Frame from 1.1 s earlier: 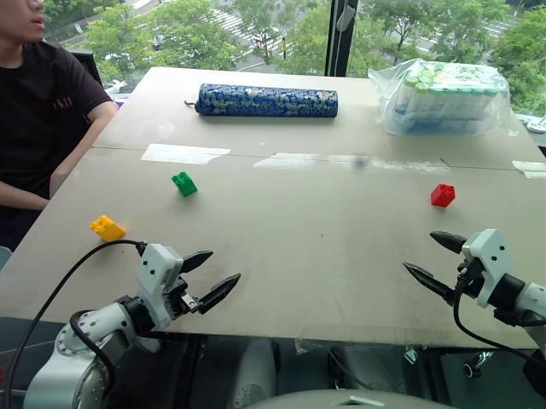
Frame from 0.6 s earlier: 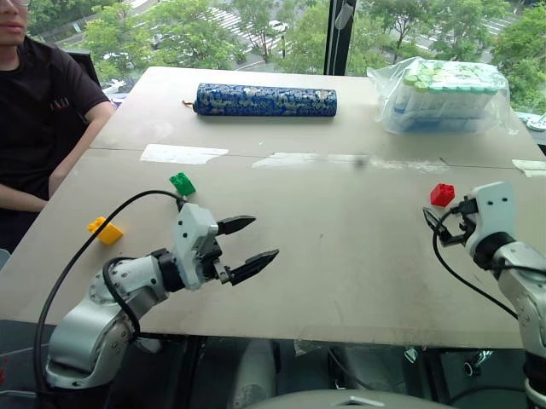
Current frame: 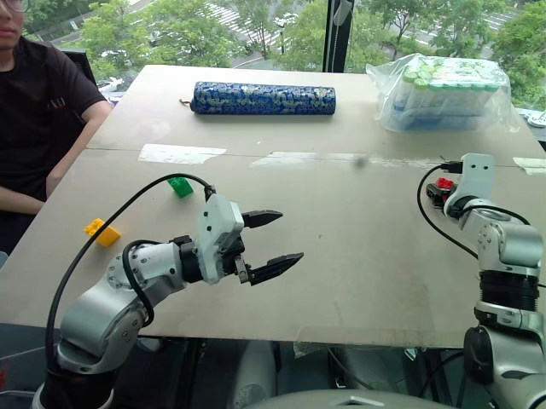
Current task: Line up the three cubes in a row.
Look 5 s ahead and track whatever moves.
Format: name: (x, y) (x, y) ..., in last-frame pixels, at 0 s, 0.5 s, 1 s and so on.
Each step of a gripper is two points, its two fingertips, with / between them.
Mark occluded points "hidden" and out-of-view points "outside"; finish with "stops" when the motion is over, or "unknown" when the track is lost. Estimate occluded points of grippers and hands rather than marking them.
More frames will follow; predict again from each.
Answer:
red cube: (443, 189) (372, 181) (333, 208) (334, 211) (335, 212) (338, 212) (341, 212) stops
green cube: (180, 185) (167, 191) (171, 188) (170, 189) (171, 188) (174, 185) (190, 185) (241, 192) (280, 204) (280, 207) (283, 207)
yellow cube: (102, 233) (88, 242) (93, 240) (90, 240) (92, 238) (96, 235) (100, 231) stops
left gripper: (283, 214)/(304, 254) (267, 231)/(288, 271) (243, 246)/(262, 289) (241, 243)/(259, 287) (207, 225)/(233, 254) (161, 188)/(194, 198) (185, 172)/(204, 186) (247, 185)/(254, 201) (290, 200)/(289, 216) (290, 202)/(289, 218) (294, 198)/(292, 224)
right gripper: (455, 185)/(429, 186) (378, 173)/(367, 187) (333, 196)/(333, 216) (333, 196)/(334, 224) (333, 186)/(334, 225) (338, 177)/(332, 224) (351, 184)/(337, 232) (376, 199)/(358, 244) (399, 220)/(377, 263) (404, 223)/(382, 267) (407, 222)/(383, 267)

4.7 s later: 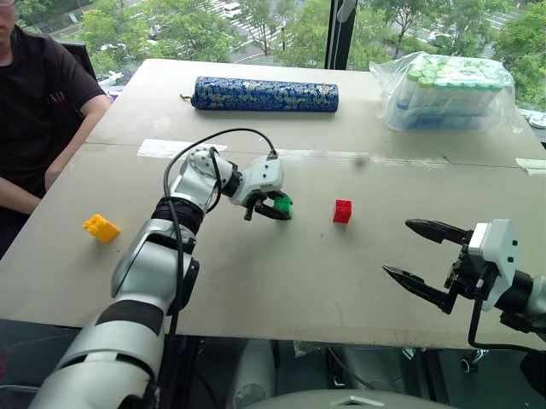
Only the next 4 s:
yellow cube: (102, 228) (102, 228) (92, 234) (113, 220) (116, 218) (191, 209) (239, 206) (237, 207) (233, 210)
left gripper: (292, 202)/(291, 218) (296, 195)/(293, 228) (193, 159)/(215, 181) (60, 216)/(97, 228) (96, 213)/(120, 223) (188, 202)/(199, 216) (239, 197)/(243, 215) (240, 198)/(241, 218) (219, 196)/(226, 223)
right gripper: (405, 222)/(382, 267) (409, 222)/(384, 267) (381, 205)/(362, 254) (342, 206)/(334, 258) (349, 213)/(340, 265) (360, 216)/(349, 270) (380, 216)/(363, 267) (391, 215)/(371, 263) (413, 224)/(390, 262)

